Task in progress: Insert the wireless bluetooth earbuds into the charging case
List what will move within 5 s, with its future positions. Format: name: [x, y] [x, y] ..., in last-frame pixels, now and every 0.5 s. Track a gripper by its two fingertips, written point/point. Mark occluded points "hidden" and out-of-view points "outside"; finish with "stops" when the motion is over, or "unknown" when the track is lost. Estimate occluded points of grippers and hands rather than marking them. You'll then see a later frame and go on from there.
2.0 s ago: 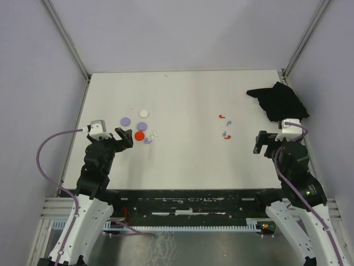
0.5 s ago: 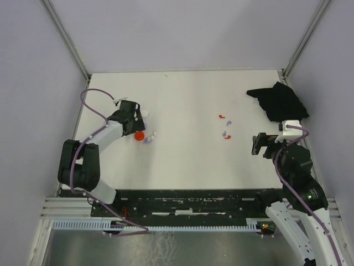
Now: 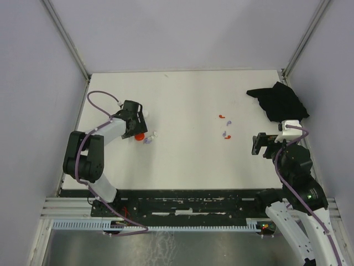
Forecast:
orange charging case: [139, 136] [138, 136] [142, 134] hidden [175, 135] hidden [180, 136] [185, 135] [192, 125] [192, 116] [190, 115]
robot's left gripper: [130, 136]/[143, 132] [134, 137]/[143, 135] [138, 133]/[148, 132] [161, 124]/[169, 129] [175, 131]/[179, 141] [184, 133]/[185, 145] [185, 134]/[185, 145] [181, 129]/[184, 147] [176, 123]/[185, 136] [182, 119]/[186, 125] [186, 116]/[187, 119]
robot's right gripper: [254, 136]/[277, 135] [254, 136]/[277, 135] [244, 137]/[265, 135] [222, 138]/[238, 134] [201, 134]/[212, 131] [183, 135]/[191, 132] [182, 138]/[185, 137] [187, 134]/[189, 133] [195, 125]/[196, 125] [194, 117]/[195, 116] [191, 116]/[192, 115]

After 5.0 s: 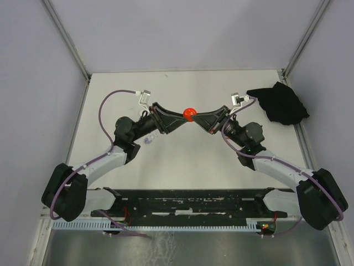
orange charging case: [190, 115] [188, 115] [188, 120] [188, 126] [187, 128] stops
robot's left gripper: [186, 116]/[187, 119] [187, 116]/[187, 117] [185, 119]/[185, 120] [186, 126]/[186, 129] [187, 130]/[187, 133] [187, 128]/[188, 134] [187, 125]/[188, 131] [188, 126]/[188, 130] [188, 126]/[188, 131] [188, 129]/[188, 133] [188, 130]/[188, 133]
robot's right gripper: [191, 116]/[192, 115] [189, 116]/[190, 116] [193, 122]/[196, 116] [189, 128]/[192, 120] [189, 129]/[189, 128] [187, 125]/[187, 123] [186, 123]/[187, 121] [186, 124]/[187, 122] [186, 125]/[186, 123] stops

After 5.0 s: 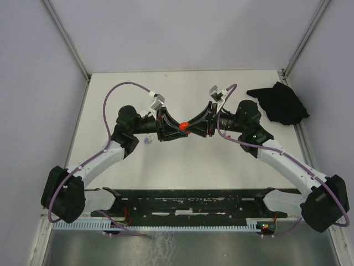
orange charging case: [185, 128] [183, 133] [183, 137] [178, 129] stops
orange earbud: hidden hidden hidden hidden [222, 116] [222, 116] [221, 117] [215, 127] hidden hidden [211, 134]
robot's left gripper: [188, 131]/[188, 134] [186, 135]/[186, 139] [184, 140]/[184, 144] [178, 132]/[180, 135] stops
robot's right gripper: [185, 128]/[186, 124] [185, 131]/[187, 125] [185, 128]/[190, 121] [209, 123]/[220, 120] [216, 118]/[226, 114] [217, 115]/[224, 112] [219, 117]/[221, 116] [213, 126]/[215, 126] [208, 136]/[213, 134] [208, 135]/[214, 133] [208, 131]/[214, 129]

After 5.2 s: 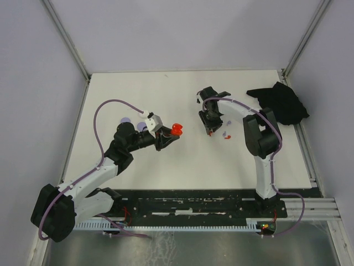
orange charging case: [176, 130] [176, 130] [176, 127] [175, 124] [174, 121] [173, 122] [173, 122] [173, 125] [175, 128] stops
orange earbud: [211, 134] [211, 134] [206, 127] [193, 116] [181, 117] [174, 120] [173, 122] [173, 125] hidden hidden hidden
robot's left gripper: [178, 132]/[179, 136] [178, 132]/[179, 136] [178, 130]/[179, 134] [177, 125]/[179, 129] [177, 122]/[179, 126] [178, 123]/[179, 127] [178, 124]/[179, 128] [179, 128]/[180, 132] stops
robot's right gripper: [209, 133]/[214, 131] [210, 133]/[213, 132] [206, 124]/[208, 123] [193, 110]/[196, 108] [179, 114]/[181, 111] [173, 119]/[174, 116] [172, 121]/[174, 118] [171, 127]/[173, 122] [172, 135]/[174, 124] [172, 124]/[178, 113] [177, 126]/[183, 121]

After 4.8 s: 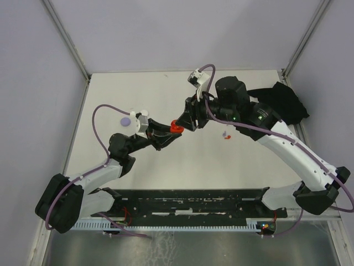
orange earbud: [228, 137] [228, 137] [228, 137] [228, 137] [228, 137] [228, 137] [229, 137] [228, 136] [226, 131] hidden [184, 111]
robot's left gripper: [180, 129]/[181, 133] [180, 129]/[182, 133] [181, 131]/[182, 135] [177, 130]/[179, 133] [174, 131]/[176, 134] [174, 131]/[176, 134] [174, 131]/[176, 134] [174, 131]/[176, 134] [175, 127]/[177, 131] [175, 124]/[177, 128] [175, 123]/[177, 127]
robot's right gripper: [176, 122]/[182, 116] [176, 129]/[181, 126] [175, 128]/[179, 126] [197, 124]/[204, 120] [224, 138]/[233, 136] [229, 136]/[237, 137] [230, 136]/[235, 138] [229, 136]/[232, 138] [228, 131]/[231, 132] [210, 114]/[213, 114] [186, 109]/[188, 108]

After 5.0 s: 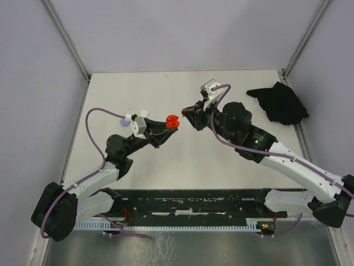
orange charging case: [173, 121] [172, 121] [171, 121] [171, 121] [171, 120] [171, 120] [171, 121] [175, 125] [180, 125] [183, 127] [186, 138]
orange earbud: [184, 111] [174, 117] [174, 119] [173, 120] hidden hidden hidden hidden hidden hidden hidden
robot's left gripper: [175, 123]/[177, 127] [175, 123]/[177, 127] [175, 123]/[177, 127] [175, 123]/[177, 126] [175, 122]/[177, 126] [175, 122]/[177, 126] [175, 123]/[176, 127] [179, 127]/[180, 131] [184, 128]/[184, 132] [183, 125]/[185, 129] [183, 129]/[185, 130]
robot's right gripper: [183, 110]/[185, 108] [173, 117]/[175, 115] [173, 119]/[175, 117] [172, 122]/[174, 118] [170, 128]/[174, 120] [172, 125]/[182, 114] [179, 119]/[192, 108] [185, 127]/[195, 110] [180, 138]/[185, 119] [182, 139]/[185, 121] [191, 133]/[202, 118]

